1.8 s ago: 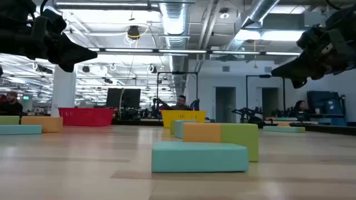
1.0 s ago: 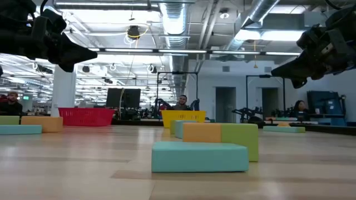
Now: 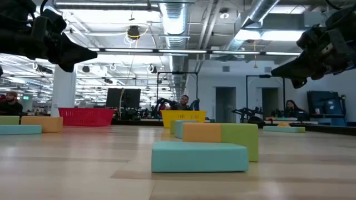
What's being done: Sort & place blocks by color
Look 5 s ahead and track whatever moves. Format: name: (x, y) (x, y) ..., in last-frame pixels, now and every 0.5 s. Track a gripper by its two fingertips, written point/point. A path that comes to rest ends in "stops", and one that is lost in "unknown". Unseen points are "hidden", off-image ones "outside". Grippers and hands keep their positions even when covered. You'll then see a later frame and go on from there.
orange rectangular block: (42, 124) (42, 124) (42, 124) (42, 124) (42, 124) (42, 124) (42, 124) (42, 124) (57, 118) (97, 109) (148, 100)
robot's left gripper: (97, 57)/(97, 57) (97, 57)/(97, 57) (99, 63)/(99, 63) (108, 51)/(108, 51) (114, 60)/(114, 58) (94, 85)/(87, 81) (67, 106)/(57, 105) (55, 120)/(45, 121) (56, 131)/(51, 133) (145, 72)/(147, 69) (192, 72)/(193, 70)
robot's right gripper: (273, 75)/(273, 75) (273, 75)/(273, 76) (273, 74)/(272, 74) (267, 65)/(267, 66) (259, 42)/(258, 50) (238, 46)/(238, 53) (228, 61)/(228, 66) (228, 63)/(228, 67) (225, 57)/(225, 62) (229, 50)/(230, 59) (240, 51)/(242, 61)

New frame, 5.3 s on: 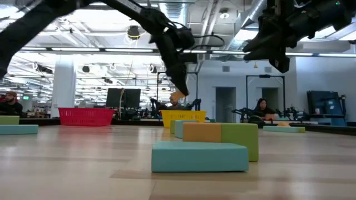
robot's left gripper: (187, 93)/(187, 94) (186, 99)/(185, 100) (182, 94)/(182, 94) (162, 58)/(165, 52) (140, 37)/(143, 27) (110, 58)/(110, 43) (113, 80)/(105, 71) (121, 89)/(124, 76) (181, 94)/(192, 87) (176, 122)/(187, 126) (184, 135)/(199, 137)
robot's right gripper: (242, 52)/(244, 59) (245, 58)/(246, 64) (246, 60)/(248, 67) (249, 63)/(250, 69) (256, 53)/(255, 72) outside/(276, 32) outside outside/(300, 26) outside/(340, 38) outside outside

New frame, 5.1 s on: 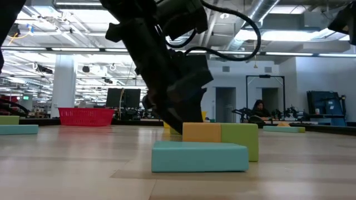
small teal block: hidden hidden (180, 101) (118, 93) hidden hidden hidden hidden hidden hidden hidden
robot's left gripper: (187, 135)/(202, 138) (190, 135)/(205, 136) (174, 94)/(177, 94) (102, 88)/(105, 89) (91, 101)/(96, 102) (86, 107)/(96, 108) (88, 99)/(103, 100) (141, 74)/(148, 67) (174, 66)/(178, 51) (193, 59)/(199, 38) (194, 60)/(201, 41)
robot's right gripper: outside outside/(354, 46) outside/(349, 47) (355, 20)/(337, 45) (317, 29)/(313, 48) (300, 39)/(299, 54) (298, 40)/(297, 55) (293, 39)/(294, 54) (337, 40)/(339, 60) outside outside

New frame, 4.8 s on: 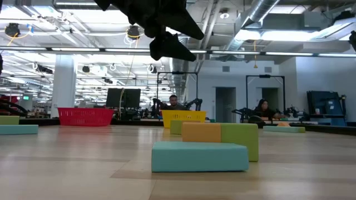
robot's left gripper: (195, 58)/(201, 39) (193, 61)/(200, 42) (193, 61)/(199, 43) (193, 61)/(199, 43) (195, 53)/(200, 28) outside outside outside outside outside outside

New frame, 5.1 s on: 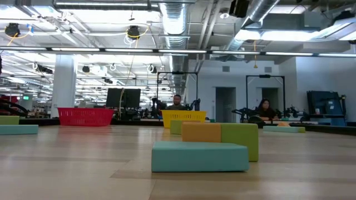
robot's left gripper: outside outside outside outside outside outside outside (153, 30)/(158, 10) (156, 35)/(162, 17) (141, 47)/(142, 29) (141, 50)/(143, 33)
robot's right gripper: outside outside outside/(202, 9) outside/(203, 5) outside outside (220, 11)/(221, 41) (251, 71)/(260, 82) (241, 67)/(252, 79) (250, 81)/(265, 87) (264, 122)/(274, 120)

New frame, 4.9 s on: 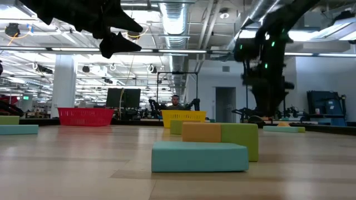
teal rectangular block: (281, 129) (280, 126) (280, 126) (271, 118) (227, 73) (191, 24) (184, 25) (178, 26) (175, 28) (151, 43) (107, 71)
robot's left gripper: (141, 49)/(142, 32) (139, 54)/(145, 38) (138, 56)/(145, 40) (135, 60)/(144, 45) (142, 62)/(150, 44) (167, 46)/(171, 23) (173, 41)/(175, 16) (175, 31)/(176, 20) (176, 28)/(176, 25) (158, 40)/(158, 38) (103, 74)/(104, 74)
robot's right gripper: (262, 115)/(273, 114) (267, 125)/(273, 123) (271, 122)/(276, 122) (271, 129)/(272, 129) (207, 59)/(208, 62) (177, 19)/(177, 22) (170, 23)/(170, 27) (168, 21)/(168, 25) (168, 17)/(168, 23) (174, 17)/(173, 37) (176, 19)/(174, 40)

